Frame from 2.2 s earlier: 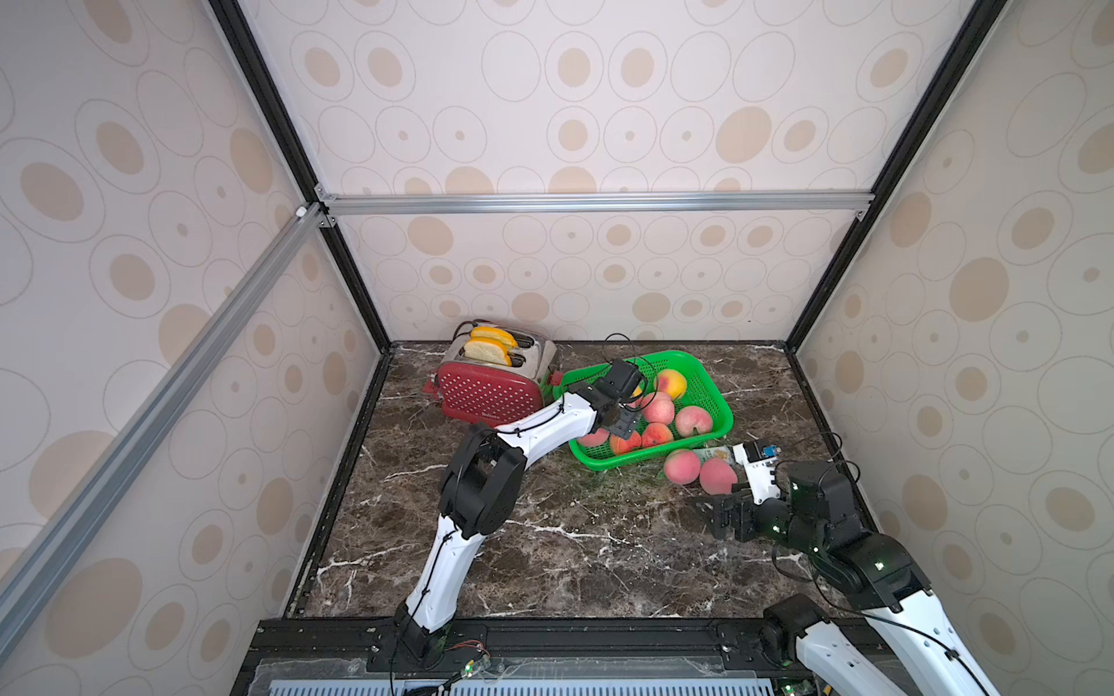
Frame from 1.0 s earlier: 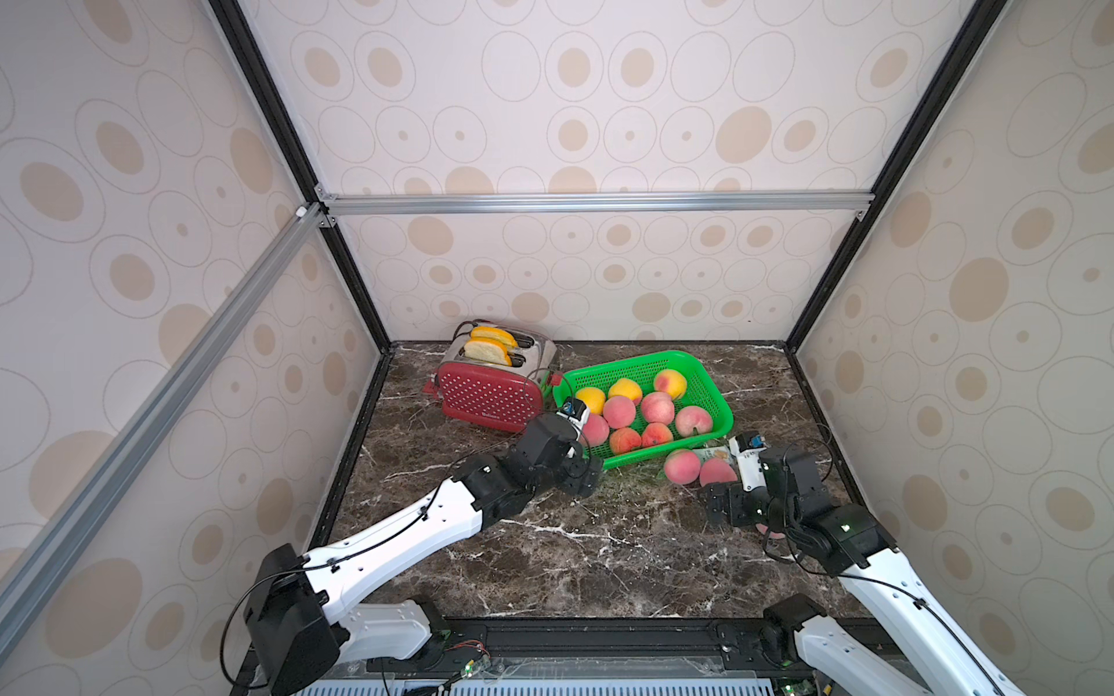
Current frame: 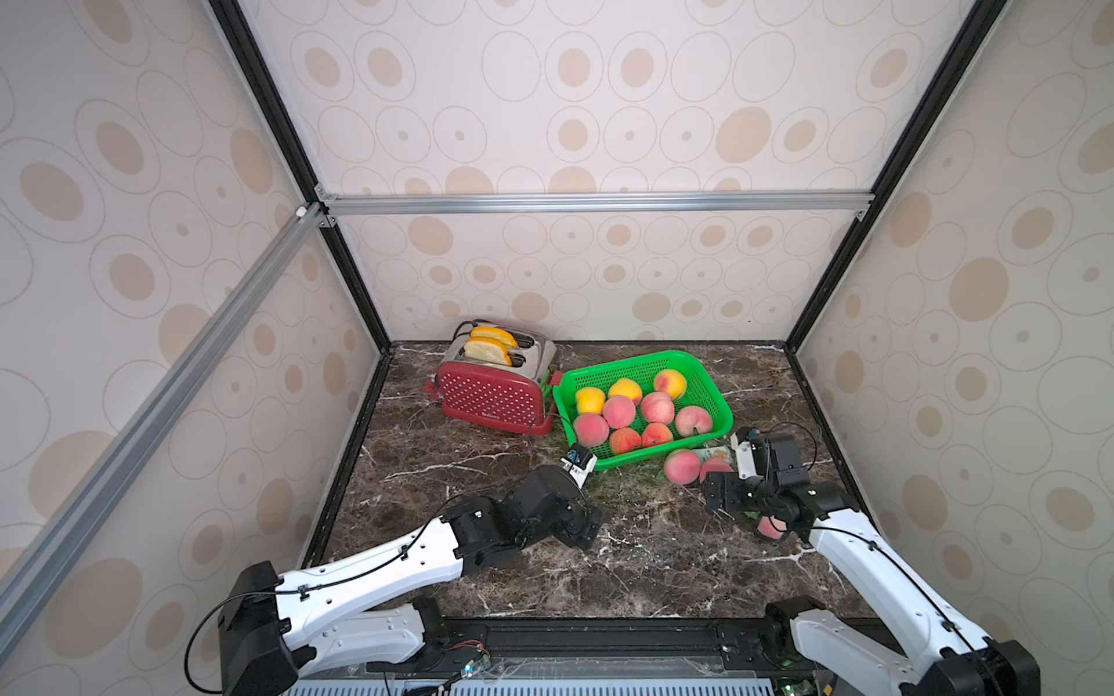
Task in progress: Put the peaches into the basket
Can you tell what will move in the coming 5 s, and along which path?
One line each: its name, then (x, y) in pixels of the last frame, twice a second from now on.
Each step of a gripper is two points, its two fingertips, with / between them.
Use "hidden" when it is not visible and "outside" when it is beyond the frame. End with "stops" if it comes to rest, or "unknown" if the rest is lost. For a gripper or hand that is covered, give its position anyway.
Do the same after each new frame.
pink peach: (717, 475) (717, 475) (717, 475) (719, 473) (719, 470) (724, 463) (729, 458) (731, 426) (709, 400) (693, 398) (690, 399)
robot's right gripper: (703, 486)/(746, 491) (702, 482)/(744, 489) (704, 478)/(744, 487) (705, 474)/(739, 483) (708, 473)/(734, 481) (714, 467)/(739, 474) (722, 463)/(749, 470) (720, 434)/(747, 439) (699, 405)/(724, 409) (685, 403)/(708, 406) (677, 405)/(701, 407)

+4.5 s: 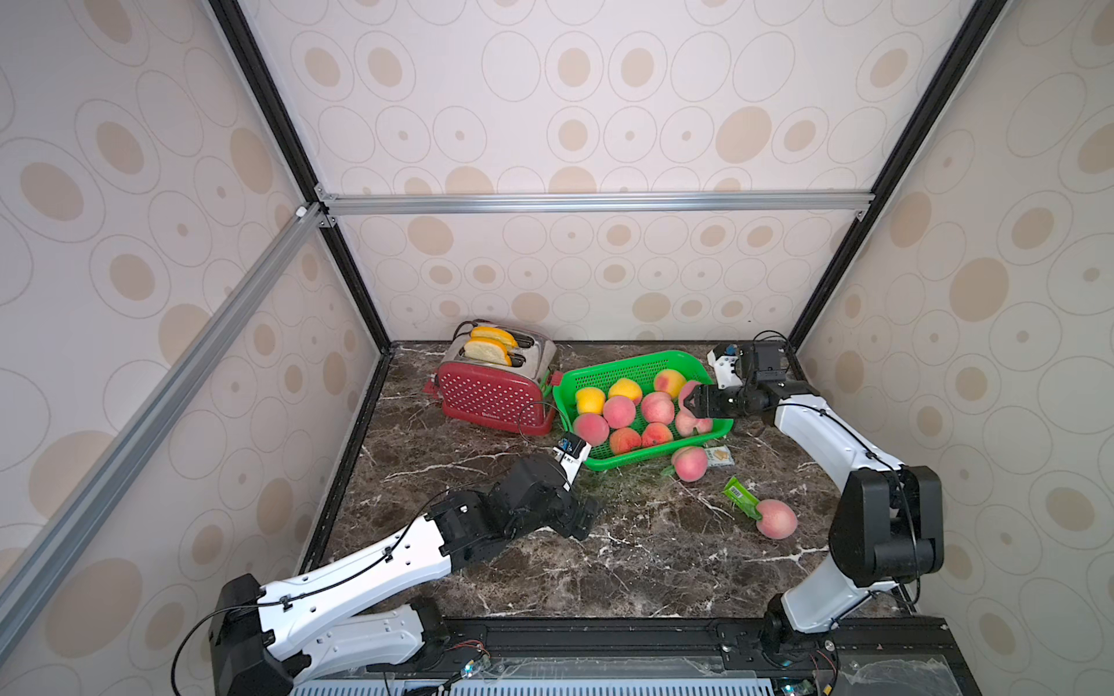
pink peach: (693, 398) (690, 399) (686, 400) (684, 406) (682, 413) stops
robot's left gripper: (566, 481)/(604, 502) (565, 480)/(603, 501) (565, 480)/(603, 501) (564, 480)/(602, 501) (559, 483)/(598, 504) (561, 491)/(599, 511) (579, 500)/(615, 525) (577, 494)/(613, 519) stops
robot's right gripper: (685, 403)/(708, 406) (677, 405)/(701, 407) (676, 406)/(701, 408) (675, 409)/(707, 411) (686, 412)/(721, 413) (687, 458)/(722, 461) (683, 468)/(718, 475) stops

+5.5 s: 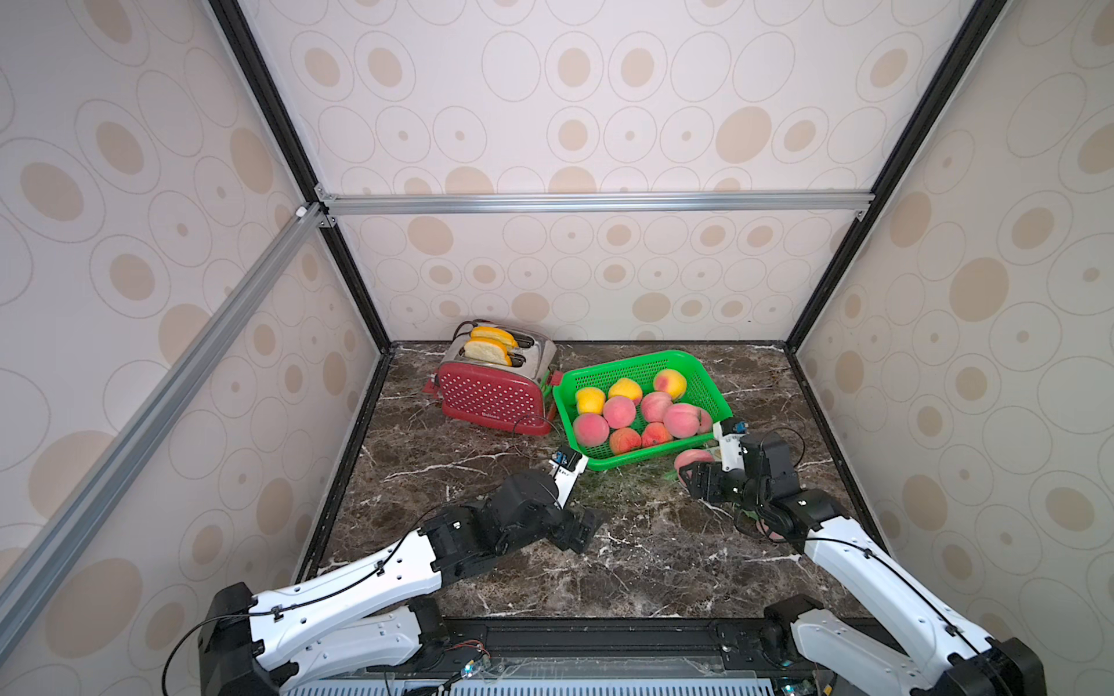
pink peach: (694, 466) (665, 432) (647, 414) stops
robot's left gripper: (568, 492)/(606, 515) (564, 490)/(603, 511) (562, 487)/(602, 508) (563, 487)/(603, 508) (565, 487)/(606, 510) (573, 493)/(612, 520) (589, 502)/(625, 535) (604, 515)/(635, 554) (644, 529)/(670, 574) (657, 527)/(681, 574) (666, 527)/(687, 574)
robot's right gripper: (682, 470)/(711, 474) (651, 437)/(681, 435) (633, 423)/(663, 418) (627, 424)/(657, 417) (627, 424)/(657, 415) (627, 423)/(661, 412) (632, 416)/(669, 405) (662, 432)/(703, 423) (721, 475)/(769, 479) (747, 488)/(796, 501) (750, 497)/(796, 515)

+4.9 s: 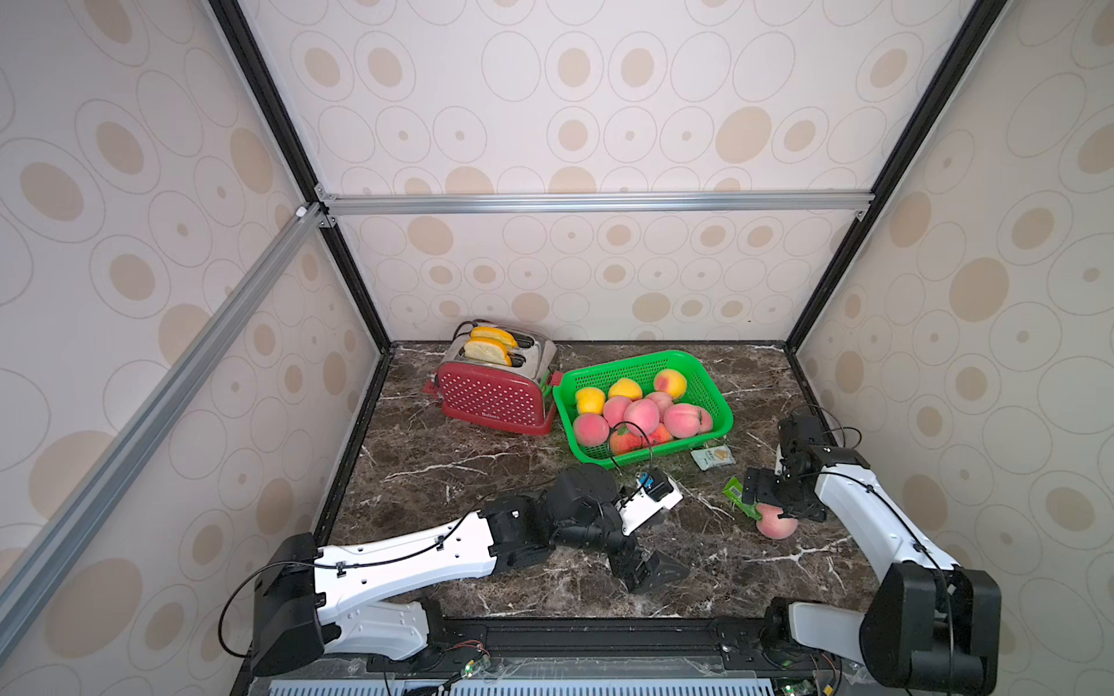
pale pink peach: (776, 519) (776, 519) (777, 518) (777, 503) (757, 441) (672, 383) (623, 381) (607, 379) stops
robot's left gripper: (665, 527)/(687, 575) (666, 527)/(687, 574) (660, 517)/(684, 565) (657, 515)/(682, 559) (630, 493)/(663, 528) (581, 475)/(620, 503) (557, 472)/(599, 498) (555, 470)/(597, 494) (546, 466)/(590, 489) (544, 465)/(588, 487) (520, 459)/(568, 473)
robot's right gripper: (749, 496)/(795, 513) (753, 504)/(799, 523) (758, 505)/(793, 520) (763, 494)/(797, 509) (740, 430)/(774, 438) (652, 383)/(683, 377) (603, 382)/(629, 371) (588, 387)/(612, 375) (586, 387)/(609, 376) (585, 390)/(616, 374) (645, 384)/(686, 367)

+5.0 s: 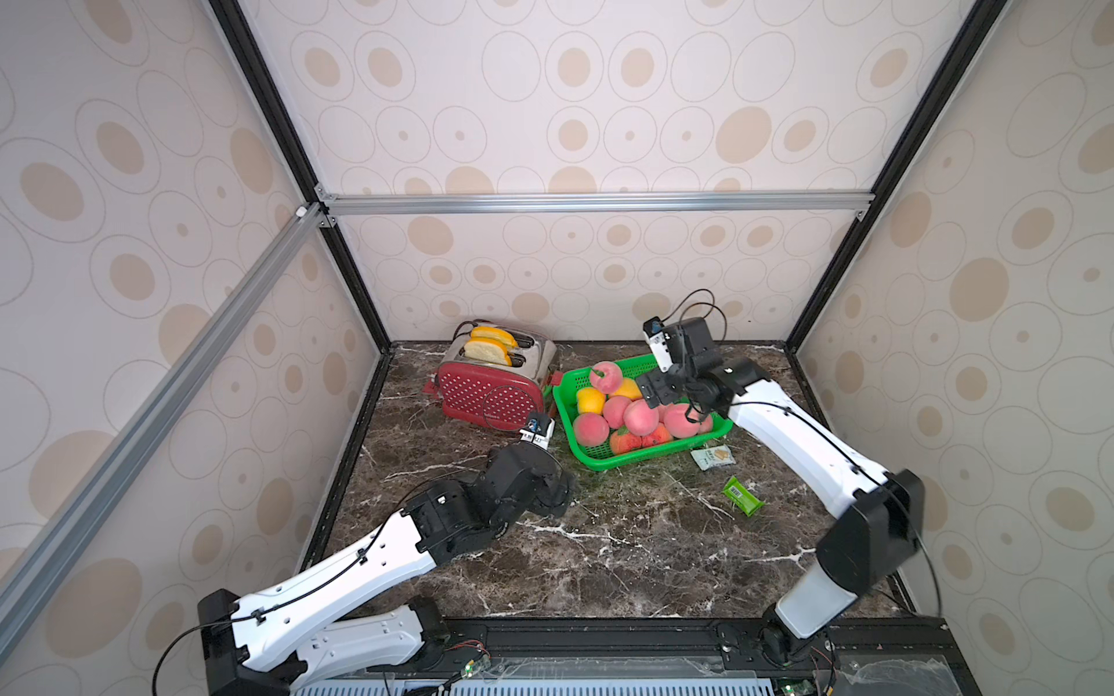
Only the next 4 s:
robot's left gripper: (519, 459)/(568, 473) (431, 459)/(481, 453) (422, 458)/(467, 454) (410, 444)/(451, 438) stops
robot's right gripper: (645, 384)/(686, 367) (758, 438)/(812, 441) (729, 455)/(773, 453) (727, 444)/(770, 443) (737, 434)/(781, 437) stops

